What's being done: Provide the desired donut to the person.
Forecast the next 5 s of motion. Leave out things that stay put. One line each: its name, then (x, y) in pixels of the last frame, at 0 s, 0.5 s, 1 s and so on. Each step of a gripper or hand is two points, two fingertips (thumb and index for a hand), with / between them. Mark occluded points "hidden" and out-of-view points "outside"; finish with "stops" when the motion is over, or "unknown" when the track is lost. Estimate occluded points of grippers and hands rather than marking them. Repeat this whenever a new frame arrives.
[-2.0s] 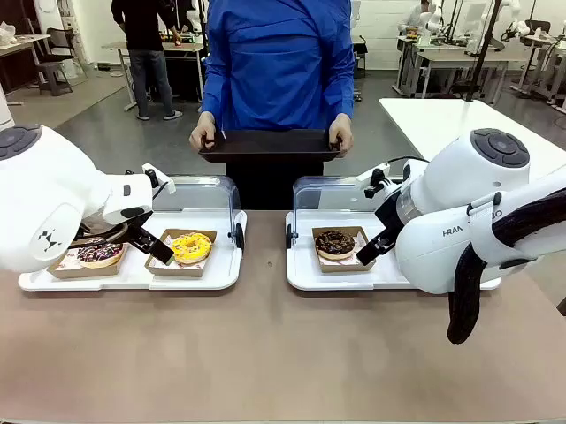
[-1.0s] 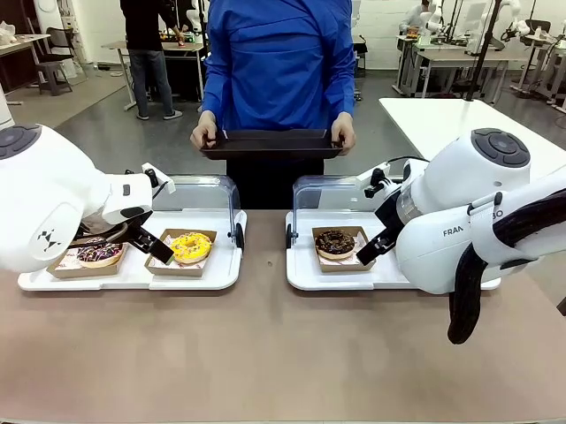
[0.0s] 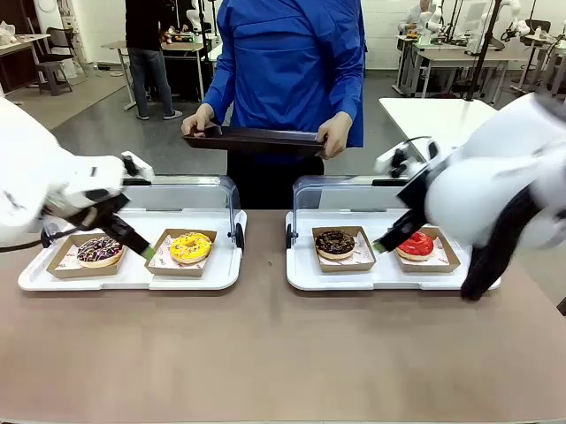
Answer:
dark serving tray: (254, 140) (272, 143) (269, 144) (266, 144) (261, 144) (256, 144) (252, 145) (245, 145) (221, 132) (218, 129) (228, 131)
hand on the left: (199, 131)/(187, 135) (210, 137)/(200, 145) (207, 140)/(197, 148) (204, 139)/(195, 148) (200, 139)/(189, 148) (195, 139)/(184, 148) (191, 141)/(180, 149) (187, 143)/(177, 150) (171, 126)/(158, 129) (172, 120)/(159, 122) (177, 125)/(164, 127)
hand on the right: (319, 140)/(325, 156) (335, 141)/(342, 155) (333, 140)/(340, 153) (329, 140)/(336, 154) (324, 140)/(331, 153) (319, 139)/(327, 152) (314, 139)/(322, 152) (313, 142)/(322, 156) (328, 148)/(338, 168) (330, 153)/(341, 178) (332, 153)/(341, 178)
robot's left gripper: (154, 256)/(129, 237) (71, 249)/(58, 231) (30, 227)/(20, 209) (19, 197)/(9, 181) (16, 191)/(7, 174) stops
robot's right gripper: (400, 227)/(375, 249) (471, 203)/(462, 231) (481, 183)/(473, 210) (489, 165)/(479, 193) (495, 158)/(484, 186) stops

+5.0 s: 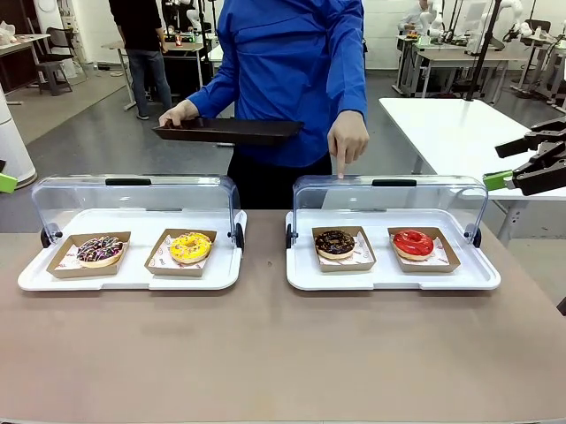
chocolate donut in cardboard box: (343, 248) (343, 248) (343, 248) (343, 248) (343, 248) (343, 248) (343, 248) (343, 248) (343, 248) (345, 243) (348, 237)
robot's right gripper: (497, 154)/(485, 183) (497, 154)/(485, 183) (473, 153)/(461, 185) (389, 185)/(382, 219) (371, 216)/(368, 249) (365, 233)/(365, 267) (362, 241)/(364, 273) (360, 245)/(364, 276) (362, 254)/(366, 276) (363, 265)/(364, 270) (362, 261)/(362, 262)

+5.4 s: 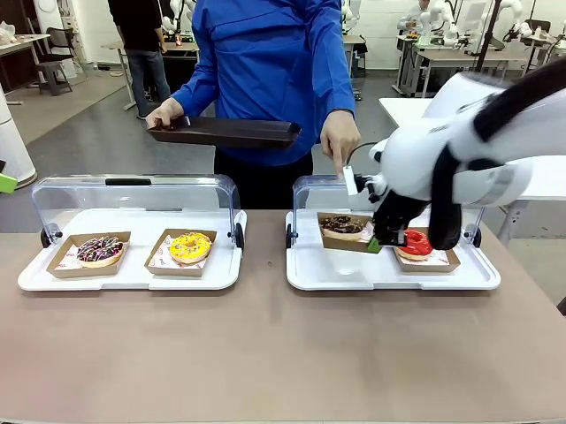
chocolate donut in cardboard box: (349, 232) (368, 217) (386, 201) (394, 195) (394, 196) (394, 196) (391, 189) (387, 177) (373, 160) (316, 128) (305, 135)
dark serving tray: (225, 132) (231, 135) (238, 138) (242, 137) (256, 144) (269, 152) (270, 154) (266, 155) (263, 155) stops
hand on the left: (166, 125)/(152, 129) (174, 129)/(159, 133) (181, 133)/(165, 136) (180, 128)/(168, 138) (183, 132)/(177, 149) (192, 137)/(188, 158) (195, 138)/(190, 159) (192, 137)/(186, 160) (189, 137)/(183, 160) stops
hand on the right: (325, 153)/(340, 176) (319, 146)/(330, 165) (313, 140)/(320, 154) (314, 130)/(318, 146) (336, 128)/(336, 147) (354, 134)/(352, 155) (356, 138)/(354, 158) (352, 138)/(351, 158) (349, 139)/(349, 158) stops
robot's right gripper: (373, 249)/(373, 249) (427, 236)/(427, 237) (428, 220)/(428, 220) (431, 220)/(431, 221) (432, 220)/(432, 221) (432, 220)/(432, 221) (432, 220)/(432, 221) (432, 220)/(432, 221) (409, 170)/(409, 171) (337, 128)/(337, 129) (321, 150)/(321, 150)

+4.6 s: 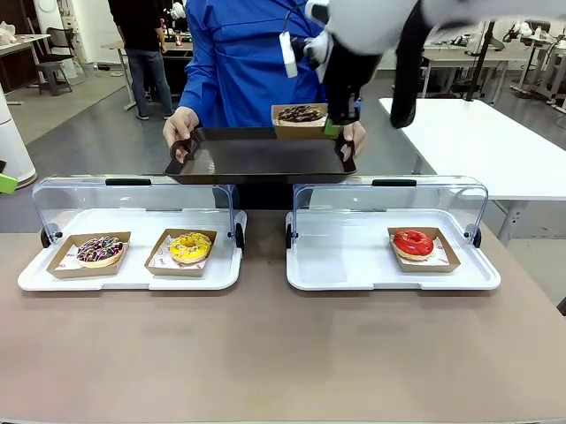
chocolate donut in cardboard box: (305, 121) (304, 139) (304, 144) (302, 142) (301, 139) (299, 136) (295, 134) (292, 131) (293, 129) stops
dark serving tray: (261, 155) (260, 155) (260, 155) (259, 152) (258, 149) (257, 145) (254, 142) (252, 138) (255, 136) stops
hand on the left: (187, 138)/(180, 161) (186, 137)/(178, 160) (186, 138)/(178, 161) (185, 136)/(179, 158) (184, 133)/(180, 153) (183, 131)/(181, 150) (180, 130)/(177, 149) (177, 128)/(173, 147) (181, 127)/(176, 144) (187, 125)/(181, 140) (188, 125)/(182, 140)
hand on the right: (348, 139)/(346, 159) (348, 139)/(345, 159) (348, 139)/(345, 159) (346, 137)/(344, 157) (344, 134)/(343, 154) (341, 131)/(341, 151) (336, 128)/(337, 148) (331, 126)/(333, 144) (329, 125)/(333, 143) (328, 123)/(335, 143) (325, 120)/(335, 142)
robot's right gripper: (328, 132)/(328, 132) (323, 152)/(323, 153) (321, 135)/(325, 157) (320, 129)/(323, 156) (318, 127)/(321, 155) (320, 127)/(323, 154) (319, 126)/(321, 153) (319, 126)/(321, 153) (322, 122)/(324, 149) (383, 105)/(380, 131) (434, 138)/(431, 167)

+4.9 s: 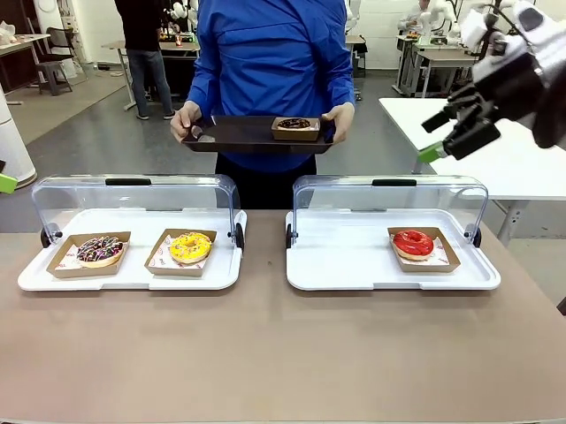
chocolate donut in cardboard box: (295, 128) (297, 130) (299, 129) (301, 129) (303, 127) (310, 126) (315, 128) (311, 129) (297, 127) (287, 126) (286, 125)
dark serving tray: (258, 134) (259, 135) (260, 135) (263, 135) (266, 133) (274, 133) (279, 135) (274, 136) (261, 135) (252, 134) (249, 134)
hand on the left: (187, 125)/(182, 140) (188, 125)/(183, 140) (190, 125)/(184, 140) (186, 127)/(178, 142) (161, 137)/(141, 148) (138, 152)/(106, 164) (128, 159)/(93, 174) (126, 159)/(93, 174) stops
hand on the right: (324, 117)/(334, 141) (330, 132)/(336, 145) (330, 132)/(337, 144) (329, 135)/(339, 144) (331, 132)/(341, 144) (338, 131)/(348, 141) (344, 130)/(354, 142) (340, 130)/(349, 144) (326, 129)/(334, 144) (316, 128)/(326, 141) (314, 126)/(324, 141)
robot's left gripper: (14, 188)/(4, 171) (14, 188)/(4, 171) (14, 188)/(4, 171) (14, 188)/(4, 171) (14, 188)/(4, 171) (14, 188)/(4, 171) (14, 188)/(4, 171) (14, 188)/(4, 171) (18, 195)/(9, 174) (30, 262)/(46, 223) (38, 263)/(56, 224)
robot's right gripper: (426, 132)/(422, 160) (458, 149)/(453, 178) (472, 148)/(462, 179) (480, 141)/(465, 171) stops

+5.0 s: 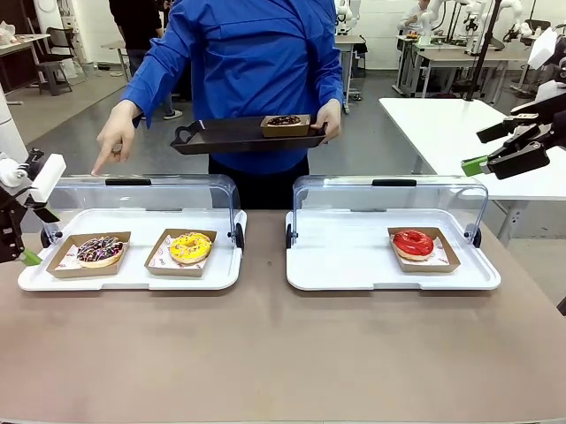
rainbow-sprinkled donut in cardboard box: (90, 254) (90, 254) (90, 254) (90, 254) (90, 254) (90, 254) (93, 253) (87, 246) (65, 230) (48, 205) (41, 164)
hand on the left: (123, 160)/(93, 174) (123, 160)/(93, 174) (122, 160)/(93, 174) (122, 160)/(93, 174) (122, 160)/(93, 174) (122, 161)/(93, 174) (121, 160)/(94, 174) (129, 156)/(102, 170) (161, 135)/(145, 153) (180, 122)/(171, 141) (179, 122)/(171, 139)
robot's left gripper: (38, 263)/(56, 224) (39, 270)/(54, 236) (30, 282)/(48, 249) (49, 284)/(64, 254) (48, 283)/(64, 252) (65, 269)/(68, 262) (67, 271)/(68, 268) (61, 269)/(62, 269) (43, 259)/(43, 259) outside (9, 179)/(9, 178)

